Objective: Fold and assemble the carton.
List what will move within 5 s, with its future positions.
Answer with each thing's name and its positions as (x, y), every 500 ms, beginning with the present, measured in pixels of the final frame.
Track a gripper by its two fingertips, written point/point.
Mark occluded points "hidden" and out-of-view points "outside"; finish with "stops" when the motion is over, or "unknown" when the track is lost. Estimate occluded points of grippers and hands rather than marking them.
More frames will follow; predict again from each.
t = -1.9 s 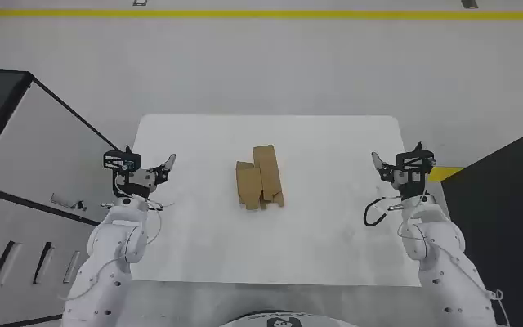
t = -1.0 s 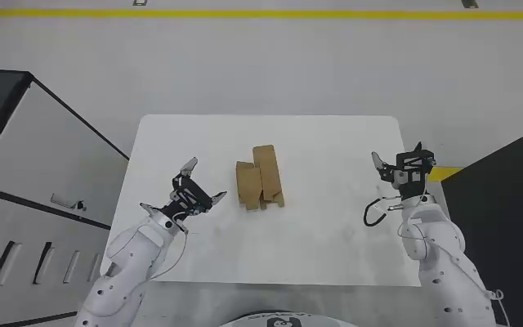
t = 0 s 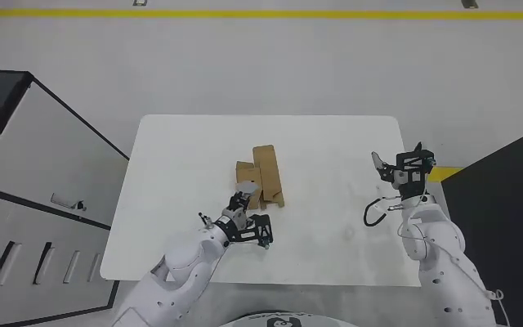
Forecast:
brown cardboard carton: (260, 178) (260, 178) (260, 178) (260, 178) (260, 177) (259, 177) (259, 177) (259, 174) (265, 174) (271, 174) (279, 172)
robot's left gripper: (250, 179)/(258, 217) (257, 184)/(261, 220) (256, 184)/(258, 218) (254, 184)/(259, 218) (253, 190)/(256, 207) (252, 192)/(253, 208) (250, 188)/(253, 210) (250, 192)/(251, 192) (252, 178)/(252, 178) (261, 177)/(261, 177) (261, 171)/(261, 172)

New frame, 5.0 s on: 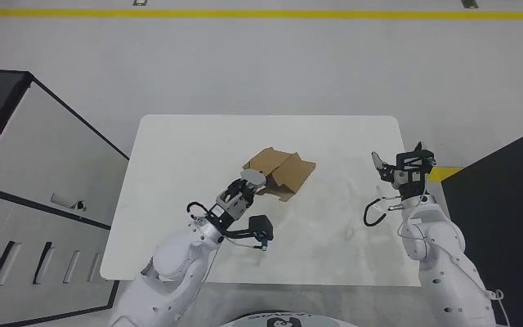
brown cardboard carton: (279, 172) (281, 168) (278, 169) (272, 176) (271, 157) (270, 138) (271, 126) (282, 143) (293, 156) (303, 174) (308, 192)
robot's left gripper: (261, 171)/(261, 172) (250, 167)/(250, 167) (241, 169)/(241, 170) (224, 176)/(225, 176) (222, 150)/(222, 150) (218, 138)/(219, 138) (222, 137)/(223, 138) (212, 134)/(213, 135) (239, 159)/(240, 159) (254, 171)/(254, 171) (267, 185)/(268, 185)

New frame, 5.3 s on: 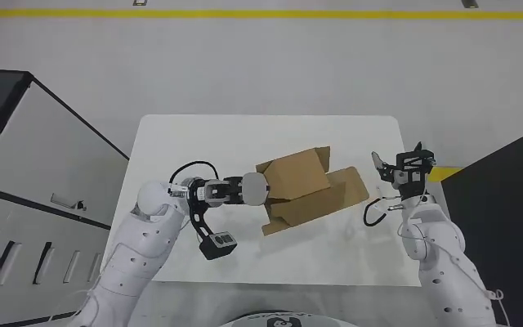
brown cardboard carton: (307, 190) (305, 197) (300, 191) (295, 189) (296, 194) (298, 195) (300, 192) (303, 193) (304, 194) (306, 196) (311, 200)
robot's left gripper: (270, 188)/(270, 188) (274, 193)/(274, 193) (273, 193)/(274, 193) (271, 190)/(271, 190) (268, 193)/(268, 193) (270, 191)/(270, 191) (269, 191)/(270, 191) (273, 193)/(274, 193) (273, 193)/(274, 193) (274, 190)/(274, 190) (280, 198)/(280, 198)
robot's right gripper: (368, 154)/(421, 146) (368, 154)/(421, 146) (363, 155)/(406, 144) (355, 166)/(384, 159) (380, 153)/(370, 164) (396, 151)/(360, 168) (404, 153)/(352, 174) (396, 158)/(343, 178) (381, 164)/(331, 183) (382, 174)/(330, 193) (359, 182)/(325, 196)

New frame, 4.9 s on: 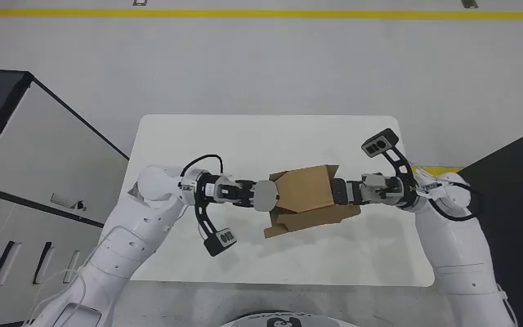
brown cardboard carton: (310, 199) (314, 202) (314, 205) (313, 208) (311, 211) (325, 190) (323, 189) (320, 181) (320, 177) (319, 173) (318, 173)
robot's left gripper: (280, 198)/(280, 197) (283, 202)/(283, 202) (284, 205)/(284, 205) (284, 207)/(284, 207) (284, 207)/(285, 207) (252, 188)/(270, 184) (253, 180)/(269, 180) (254, 166)/(266, 175) (244, 144)/(257, 171) (223, 125)/(248, 176) (203, 114)/(237, 166)
robot's right gripper: (365, 180)/(326, 195) (338, 191)/(320, 198) (326, 196)/(317, 201) (318, 201)/(311, 205) (314, 203)/(314, 203) (336, 182)/(336, 183) (333, 181)/(333, 181) (331, 176)/(330, 176) (331, 168)/(330, 168) (329, 170)/(328, 170) (326, 171)/(326, 171)

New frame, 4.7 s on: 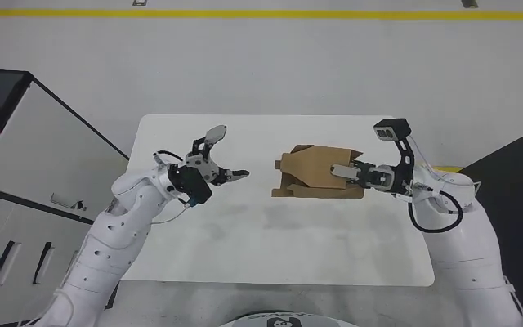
brown cardboard carton: (319, 172) (318, 174) (316, 175) (313, 171) (308, 167) (303, 166) (303, 163) (303, 162) (302, 161) (303, 162) (304, 165)
robot's left gripper: (222, 124)/(248, 175) (204, 114)/(238, 167) (214, 120)/(239, 174) (241, 144)/(247, 161) (264, 165)/(264, 166) (270, 167)/(270, 167) (278, 175)/(278, 175) (285, 181)/(285, 182) (289, 182)/(289, 182) (285, 178)/(285, 179) (272, 168)/(272, 168)
robot's right gripper: (328, 170)/(328, 170) (326, 171)/(326, 171) (323, 173)/(323, 173) (320, 172)/(320, 172) (312, 164)/(312, 164) (307, 164)/(307, 164) (307, 159)/(307, 158) (306, 156)/(306, 156) (306, 157)/(305, 157) (306, 160)/(306, 160) (313, 163)/(312, 163)

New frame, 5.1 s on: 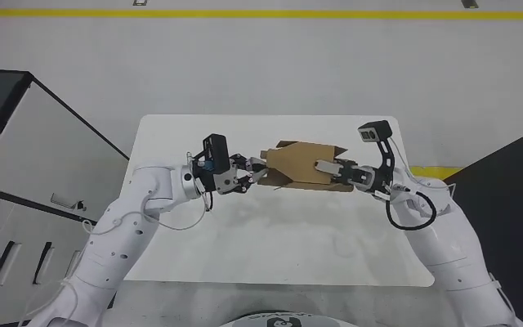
brown cardboard carton: (304, 166) (297, 173) (297, 180) (298, 181) (300, 179) (302, 178) (299, 186) (297, 192) (296, 194) stops
robot's left gripper: (271, 167)/(271, 168) (272, 167)/(272, 168) (276, 171)/(276, 172) (282, 174)/(282, 175) (291, 178)/(291, 179) (276, 167)/(276, 168) stops
robot's right gripper: (312, 165)/(312, 165) (303, 174)/(302, 174) (298, 178)/(298, 178) (299, 178)/(299, 178) (299, 179)/(299, 179) (306, 176)/(306, 176) (302, 191)/(302, 191) (301, 198)/(301, 198) (300, 200)/(300, 200) stops

